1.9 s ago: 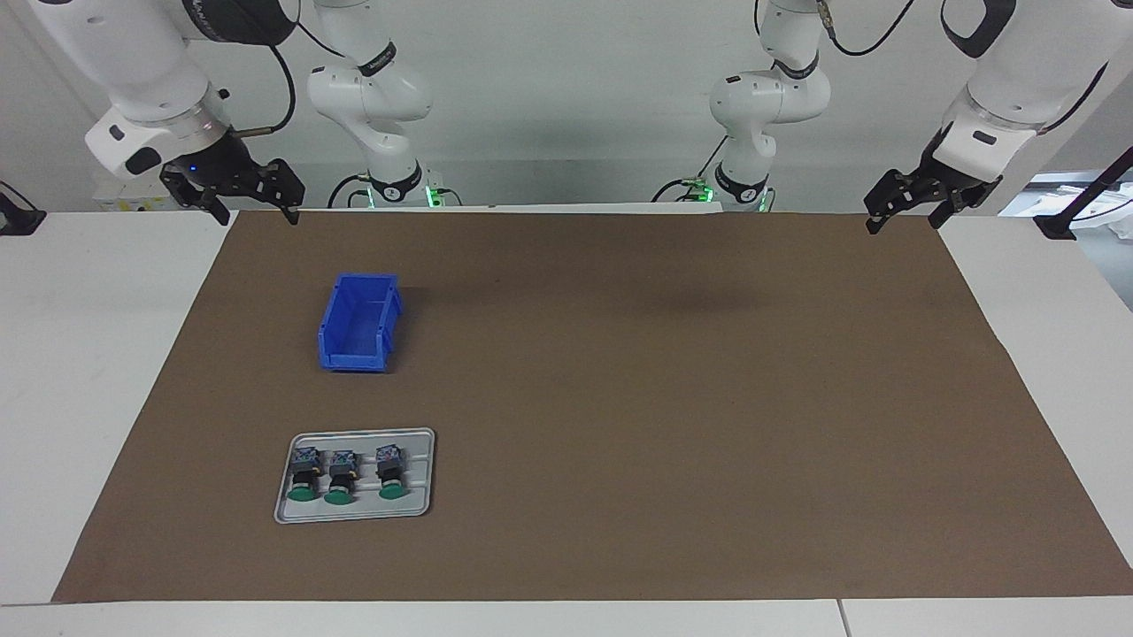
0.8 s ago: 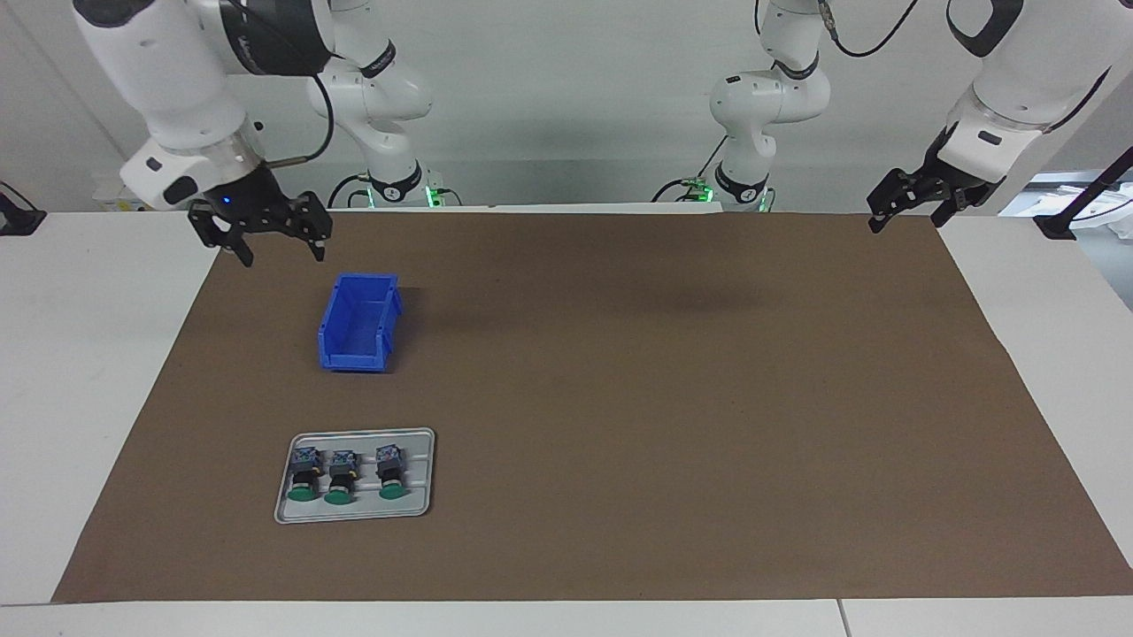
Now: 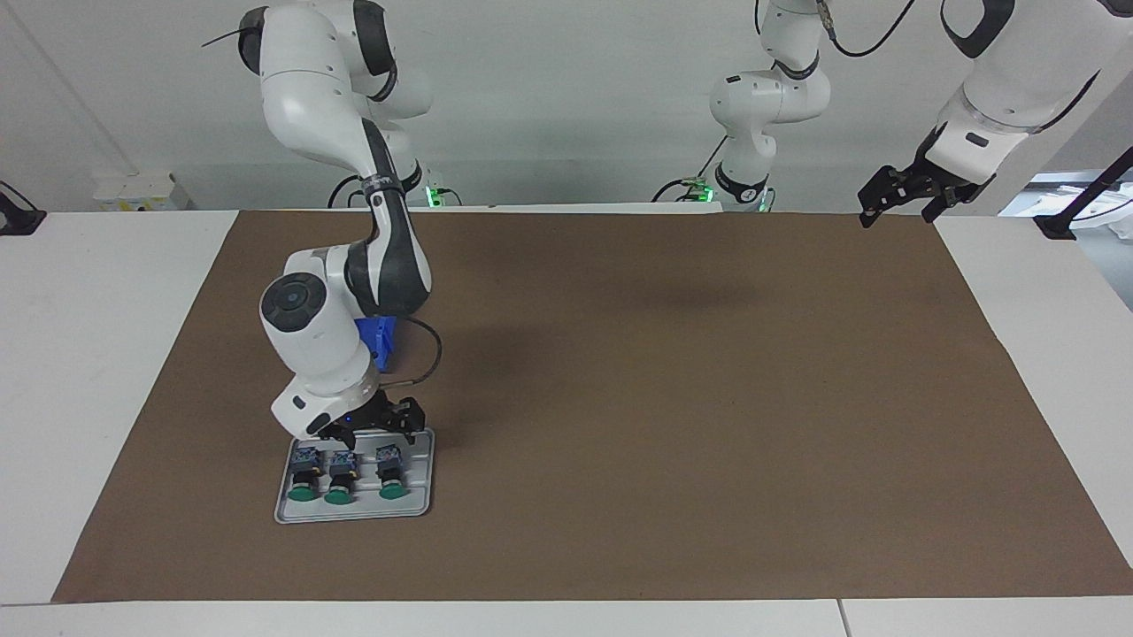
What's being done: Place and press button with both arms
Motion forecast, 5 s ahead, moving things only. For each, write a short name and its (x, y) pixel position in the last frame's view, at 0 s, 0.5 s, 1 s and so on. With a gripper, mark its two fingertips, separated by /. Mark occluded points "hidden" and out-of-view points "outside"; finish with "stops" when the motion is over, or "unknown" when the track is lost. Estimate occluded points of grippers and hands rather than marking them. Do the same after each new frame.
green push button: (391, 471) (391, 471) (390, 471) (423, 417) (531, 343) (596, 326) (591, 340) stops
robot's left gripper: (869, 222)/(926, 216) (862, 221)/(921, 216) (861, 222)/(919, 217) (861, 223)/(919, 218) (867, 223)/(924, 217) (865, 223)/(922, 217) (865, 222)/(922, 216) (865, 222)/(922, 216) (865, 222)/(922, 215) (847, 232)/(895, 211) (764, 263)/(792, 228)
robot's right gripper: (354, 444)/(409, 440) (365, 464)/(414, 456) (375, 464)/(398, 459) (417, 395)/(441, 394) (532, 322)/(552, 330) (600, 314)/(612, 329) (600, 331)/(605, 348) (595, 322)/(605, 354) (494, 298)/(506, 341) (338, 245)/(367, 282) (237, 205)/(294, 221)

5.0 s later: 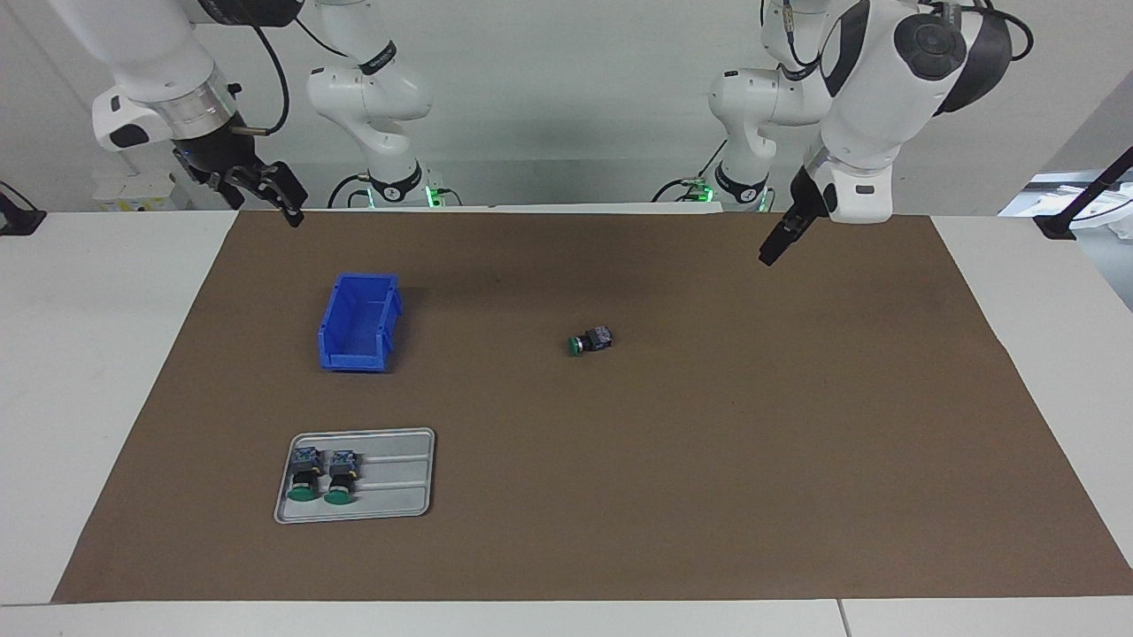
robot's left gripper: (771, 259)/(801, 225) (673, 297)/(683, 257) (628, 339)/(622, 297) (599, 344)/(588, 304) (587, 349)/(575, 310) (587, 351)/(575, 311) (587, 357)/(574, 319) (583, 351)/(576, 329) (581, 351)/(576, 337) (621, 347)/(616, 333) (603, 345)/(599, 331)
robot's right gripper: (244, 205)/(297, 222) (220, 218)/(282, 223) stops

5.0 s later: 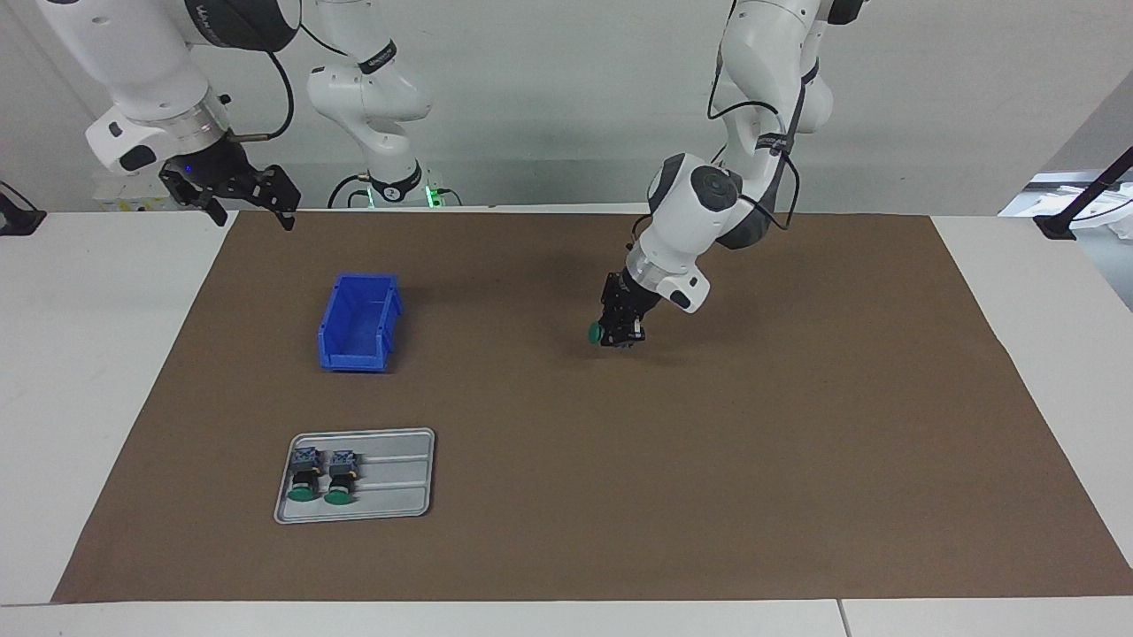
green push button: (611, 334) (602, 331) (620, 320) (628, 315) (623, 318) (620, 322) (622, 328) stops
robot's left gripper: (605, 344)/(601, 330) (593, 339)/(590, 325) (615, 327)/(613, 313) (622, 321)/(622, 307) (618, 324)/(616, 310) (613, 329)/(611, 315) (619, 334)/(617, 320) (619, 336)/(617, 321) (619, 335)/(617, 321) (620, 336)/(618, 320) (634, 348)/(626, 308)

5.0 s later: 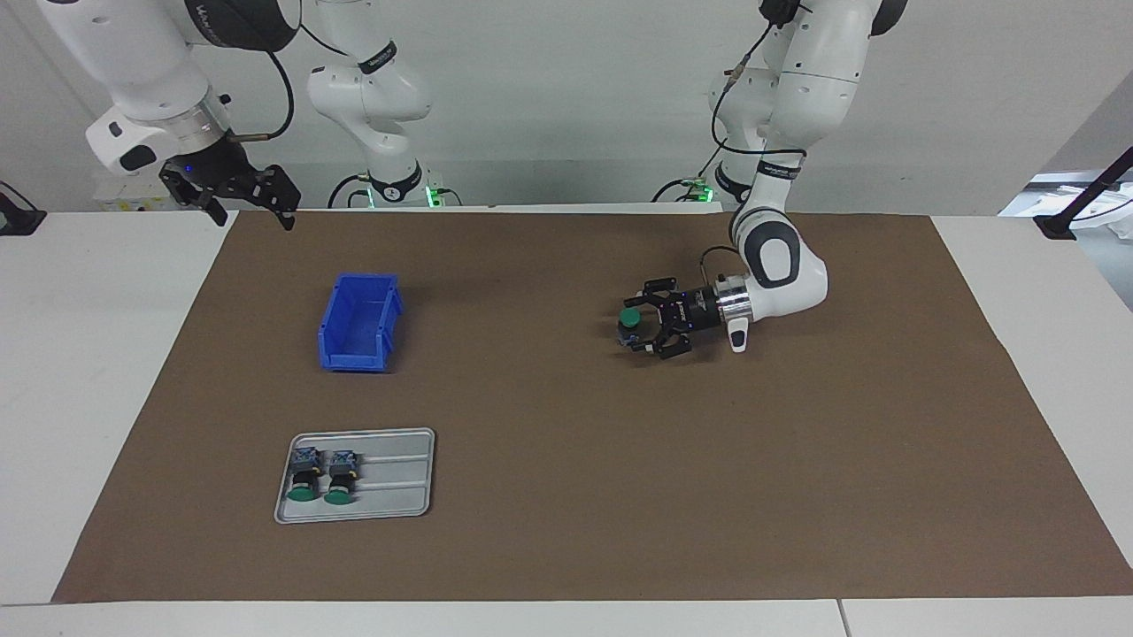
robot's left gripper: (633, 348)/(625, 309) (640, 344)/(631, 303) (647, 328)/(644, 290) (651, 322)/(664, 292) (627, 307)/(659, 288) (634, 306)/(652, 300) (635, 314)/(639, 313) (633, 309)/(634, 309) stops

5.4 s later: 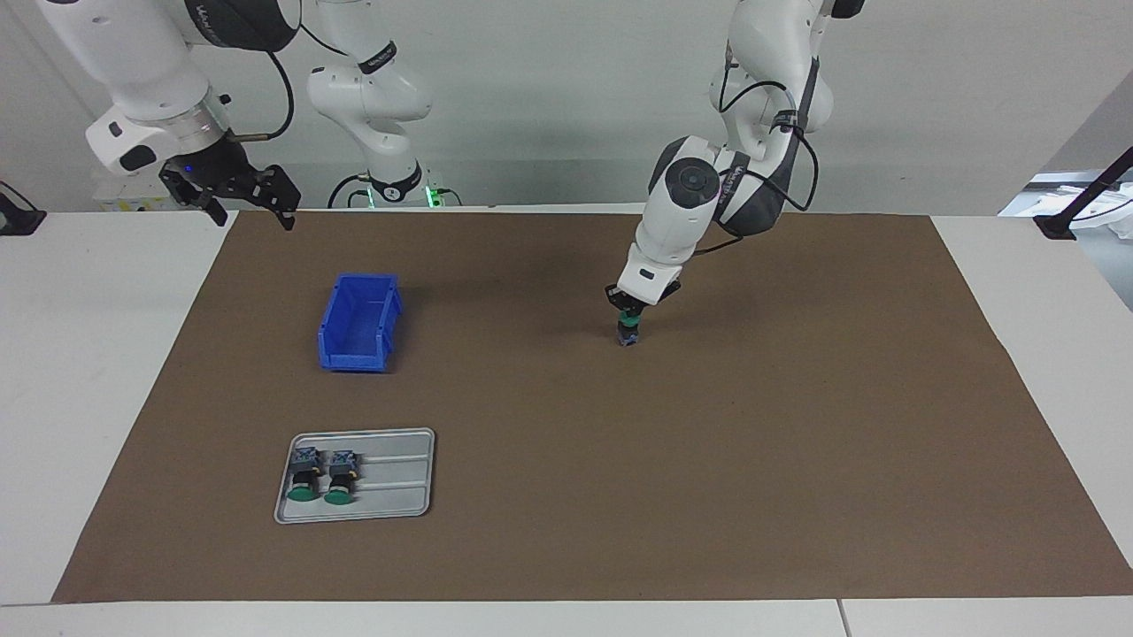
green push button: (630, 327) (630, 327) (630, 327) (630, 327) (630, 327) (630, 327) (630, 327) (630, 326) (600, 321) (475, 307) (360, 295)
robot's left gripper: (629, 313)/(634, 312) (646, 312)/(678, 303) (737, 300)/(783, 287) (843, 269)/(893, 259) (859, 242)/(911, 232) (875, 251)/(931, 242) stops
robot's right gripper: (225, 221)/(287, 225) (224, 216)/(286, 219) (313, 216)/(376, 208) (535, 259)/(593, 250) (622, 320)/(672, 309) (613, 334)/(657, 319) (606, 338)/(647, 324) (616, 334)/(644, 324) (615, 327)/(631, 322) (456, 307)/(476, 304) (358, 295)/(377, 293)

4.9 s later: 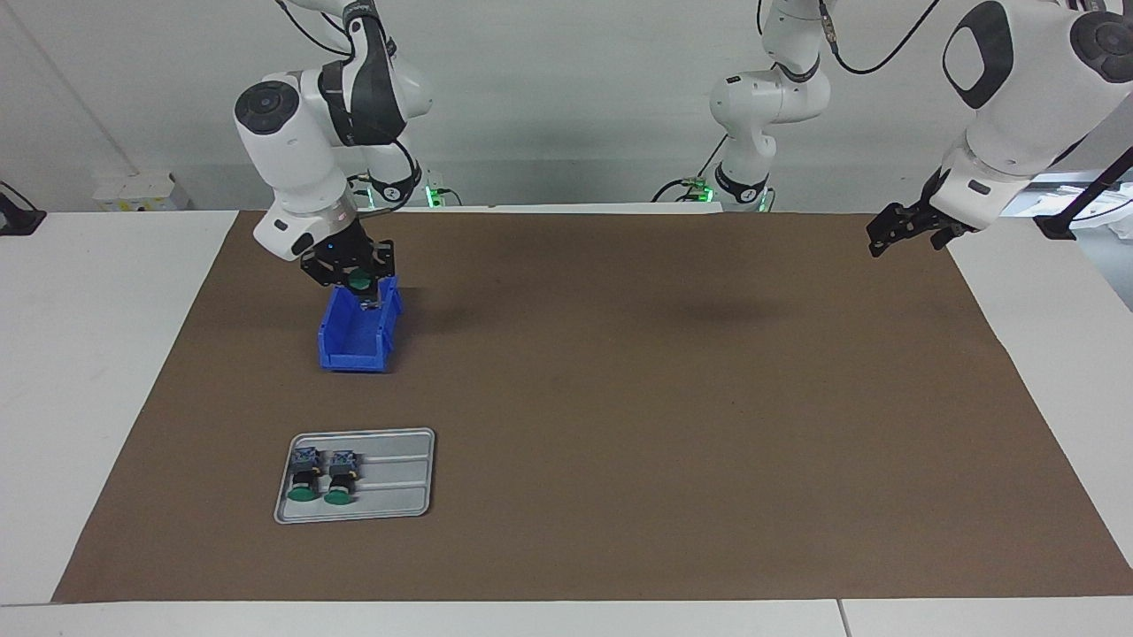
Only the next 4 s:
green push button: (363, 292) (351, 307) (352, 318) (356, 326) stops
robot's right gripper: (357, 292)/(376, 290) (343, 306)/(361, 304) (345, 318)/(363, 317) (349, 324)/(367, 323) (342, 324)/(373, 322) (326, 313)/(365, 311) (238, 229)/(302, 229) (208, 226)/(275, 227) unknown

